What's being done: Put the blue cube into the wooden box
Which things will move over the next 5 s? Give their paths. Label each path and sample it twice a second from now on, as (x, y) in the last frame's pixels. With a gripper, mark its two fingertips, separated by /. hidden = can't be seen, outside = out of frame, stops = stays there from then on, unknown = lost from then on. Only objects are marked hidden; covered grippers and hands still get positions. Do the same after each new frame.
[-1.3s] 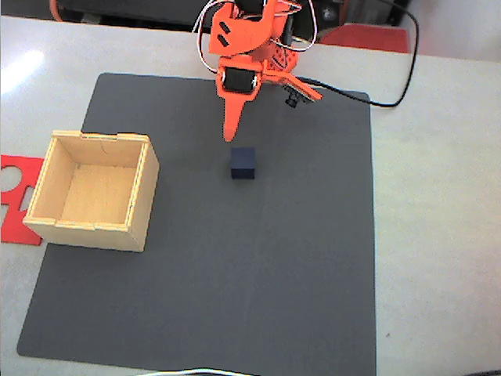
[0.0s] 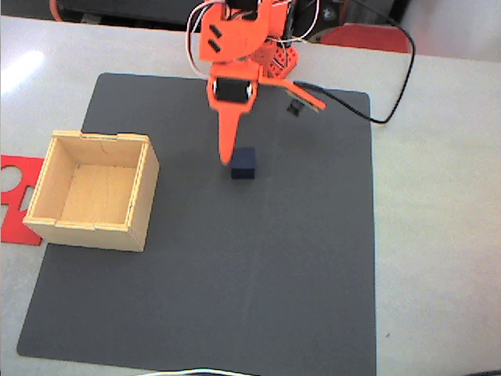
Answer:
dark blue cube: (243, 163) (243, 163) (243, 163) (243, 163) (181, 150) (121, 136) (76, 129) (83, 157) (88, 172) (93, 179) (95, 186)
gripper: (228, 152)/(226, 161) (256, 149)/(260, 182) (233, 138)/(233, 172) (238, 152)/(240, 181) (243, 155)/(245, 171) (125, 133)/(118, 148) (80, 129)/(69, 140) (90, 157)/(80, 171) (96, 172)/(87, 186) (100, 178)/(91, 192) (100, 172)/(90, 189)

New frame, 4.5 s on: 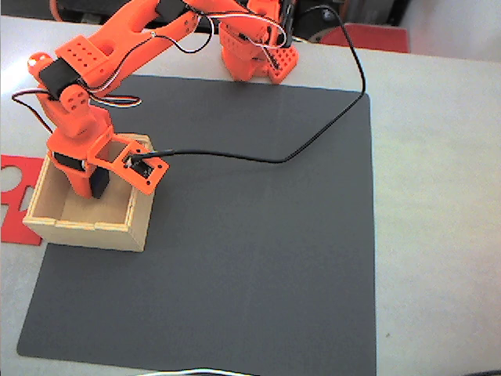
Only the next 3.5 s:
gripper: (100, 178)/(91, 192) (100, 172)/(90, 189) (63, 135)/(53, 143) outside outside (240, 55)/(240, 55) (248, 126)/(248, 126) (237, 142)/(237, 142)

